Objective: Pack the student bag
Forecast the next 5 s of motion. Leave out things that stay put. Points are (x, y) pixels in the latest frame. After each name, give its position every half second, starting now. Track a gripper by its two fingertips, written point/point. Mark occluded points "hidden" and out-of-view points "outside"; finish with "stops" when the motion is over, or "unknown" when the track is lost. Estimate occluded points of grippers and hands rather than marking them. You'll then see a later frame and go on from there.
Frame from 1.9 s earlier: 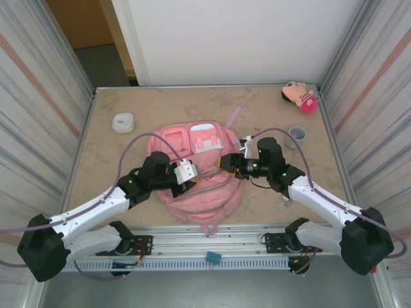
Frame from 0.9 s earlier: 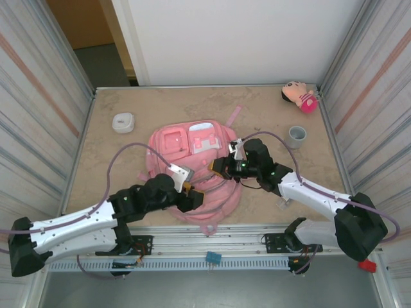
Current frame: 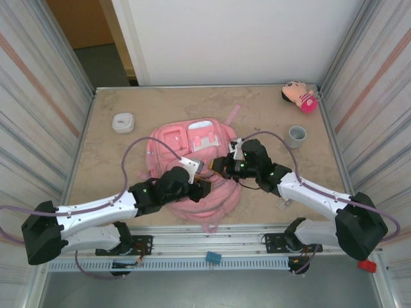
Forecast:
pink backpack: (195, 170) (196, 171) (203, 168) (209, 166) (213, 166) (213, 165) (213, 164) (212, 162) (205, 157) (202, 155) (202, 155)
robot's left gripper: (205, 180)/(212, 183) (205, 180)/(205, 180) (196, 182)/(197, 182) (200, 177)/(200, 178) (194, 181)/(194, 181) (193, 179)/(193, 179) (184, 163)/(190, 165) (162, 158)/(178, 159) (159, 161)/(175, 161) (179, 160)/(197, 164) (190, 160)/(208, 166)
robot's right gripper: (209, 165)/(209, 166) (215, 163)/(216, 163) (216, 157)/(220, 162) (218, 161)/(218, 161) (221, 158)/(226, 164) (218, 162)/(219, 163) (221, 155)/(222, 156) (202, 150)/(203, 151) (192, 150)/(199, 155) (227, 148)/(239, 152) (279, 167)/(294, 177)

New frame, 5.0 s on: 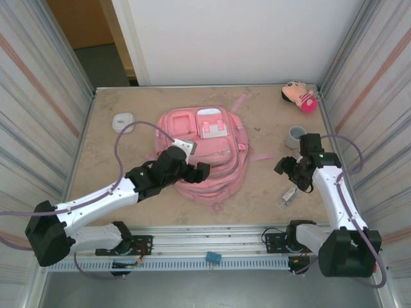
pink backpack: (202, 155) (202, 155) (202, 155) (202, 155) (202, 155) (202, 155) (202, 155) (202, 155) (202, 155) (206, 160) (216, 170)
small clear plastic case: (286, 198) (284, 195) (277, 187) (277, 188) (276, 188) (276, 187) (273, 175) (270, 162) (271, 162) (270, 160) (261, 154)
robot's left gripper: (190, 160)/(208, 166) (190, 159)/(209, 165) (191, 158)/(210, 164) (191, 158)/(210, 164) (191, 158)/(210, 165) (191, 158)/(210, 165) (186, 156)/(204, 167) (196, 156)/(206, 175) (198, 149)/(205, 162) (209, 157)/(210, 158) (216, 156)/(217, 157)
robot's right gripper: (280, 170)/(295, 181) (282, 182)/(295, 195) (271, 169)/(286, 180) (267, 181)/(283, 188) (268, 182)/(283, 188) (270, 185)/(283, 189) (271, 165)/(280, 170) (266, 159)/(273, 163) (266, 159)/(273, 162) (265, 158)/(272, 160) (253, 158)/(261, 153)

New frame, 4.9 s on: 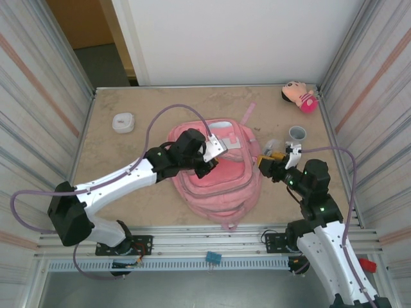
small clear plastic case: (269, 150) (229, 170) (222, 166) (215, 173) (211, 165) (211, 166) (209, 167) (208, 167) hidden hidden hidden
robot's left gripper: (217, 158)/(218, 159) (217, 154)/(218, 155) (218, 152)/(218, 153) (218, 151)/(218, 152) (215, 151)/(216, 151) (214, 150)/(215, 151) (218, 150)/(218, 151) (220, 149)/(221, 149) (213, 147)/(224, 154) (189, 163)/(199, 175) (187, 173)/(191, 187)
robot's right gripper: (260, 155)/(268, 153) (228, 176)/(232, 164) (225, 171)/(229, 158) (226, 172)/(231, 157) (228, 170)/(237, 158) (214, 171)/(222, 174) (209, 170)/(213, 174) (212, 160)/(215, 163) (228, 158)/(238, 164) (235, 165)/(244, 178) (234, 170)/(245, 182)

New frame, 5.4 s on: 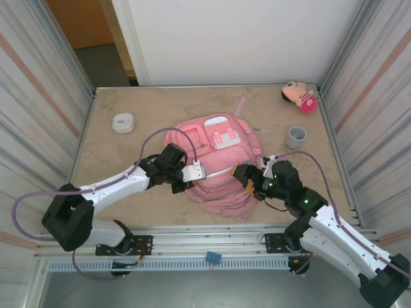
robot's left gripper: (195, 181)/(196, 183) (197, 184)/(197, 185) (199, 186)/(199, 187) (206, 190)/(206, 191) (214, 182)/(216, 199) (203, 173)/(207, 192) (212, 174)/(213, 179) (211, 174)/(211, 175) stops
robot's right gripper: (233, 171)/(243, 183) (223, 175)/(230, 185) (220, 172)/(223, 177) (216, 166)/(217, 167) (220, 162)/(221, 163) (225, 161)/(226, 161) (224, 161)/(226, 162) (231, 164)/(239, 167) (221, 182)/(231, 180) (216, 171)/(225, 167) (219, 172)/(223, 170)

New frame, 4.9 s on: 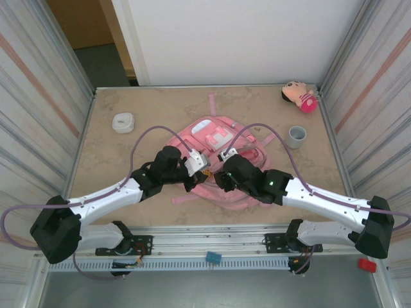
pink backpack: (218, 163) (218, 163) (218, 164) (218, 164) (218, 164) (218, 164) (218, 164) (218, 164) (216, 165) (212, 166) (210, 166)
robot's left gripper: (211, 172)/(211, 173) (211, 171)/(211, 171) (208, 172)/(209, 173) (208, 172)/(208, 173) (208, 171)/(208, 172) (208, 171)/(208, 172) (208, 171)/(209, 171) (207, 169)/(207, 169) (206, 172)/(210, 186) (212, 175)/(213, 179) (197, 170)/(201, 183)
robot's right gripper: (218, 172)/(224, 169) (222, 170)/(224, 170) (225, 176)/(229, 174) (227, 177)/(230, 176) (219, 177)/(229, 174) (214, 174)/(223, 170) (220, 171)/(222, 171) (227, 170)/(228, 170) (227, 178)/(228, 178) (227, 177)/(227, 177) (221, 181)/(222, 181)

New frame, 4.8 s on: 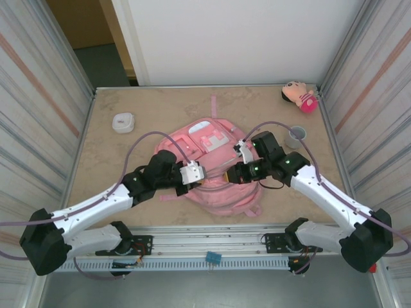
pink backpack: (210, 166) (210, 167) (209, 167) (205, 166) (205, 167) (205, 167) (205, 167) (202, 168) (199, 171) stops
robot's left gripper: (202, 174)/(203, 178) (205, 175)/(207, 186) (201, 176)/(202, 178) (180, 165)/(186, 177) (198, 172)/(201, 185) (203, 179)/(203, 180) (201, 177)/(202, 178) (190, 169)/(195, 183) (213, 170)/(216, 179) (213, 175)/(214, 176) (213, 176)/(213, 177)
robot's right gripper: (226, 176)/(226, 176) (216, 184)/(217, 184) (230, 171)/(230, 171) (212, 177)/(213, 177) (209, 181)/(210, 180) (208, 180)/(212, 180) (214, 177)/(214, 177) (227, 173)/(228, 173) (221, 179)/(221, 179) (231, 170)/(232, 170) (230, 164)/(230, 164)

